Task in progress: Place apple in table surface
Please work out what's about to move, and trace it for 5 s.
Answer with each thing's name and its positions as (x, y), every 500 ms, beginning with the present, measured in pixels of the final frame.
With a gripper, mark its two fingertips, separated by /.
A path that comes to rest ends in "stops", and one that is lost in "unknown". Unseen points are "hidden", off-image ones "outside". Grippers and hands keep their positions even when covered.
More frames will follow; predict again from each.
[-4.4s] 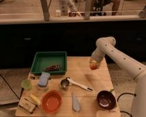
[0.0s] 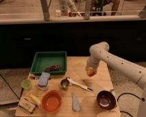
red apple: (91, 73) (90, 73) (90, 73) (90, 73) (89, 73) (89, 73) (89, 73) (88, 73) (88, 73) (86, 75) (88, 76)
robot's right gripper: (89, 73)/(88, 73) (88, 73)/(87, 73) (88, 73)/(87, 73) (87, 73)/(86, 73) (87, 73)/(86, 73) (87, 73)/(86, 73) (87, 73)/(85, 73) (86, 73)/(85, 73) (89, 75)/(82, 73) (92, 77)/(78, 73) (92, 78)/(78, 74)

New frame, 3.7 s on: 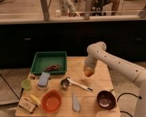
red apple: (88, 73) (87, 74) (85, 75) (90, 77) (92, 78) stops
robot's right gripper: (87, 74)/(85, 73) (91, 76)/(80, 73) (92, 78)/(78, 74) (92, 78)/(78, 74) (93, 77)/(79, 73) stops

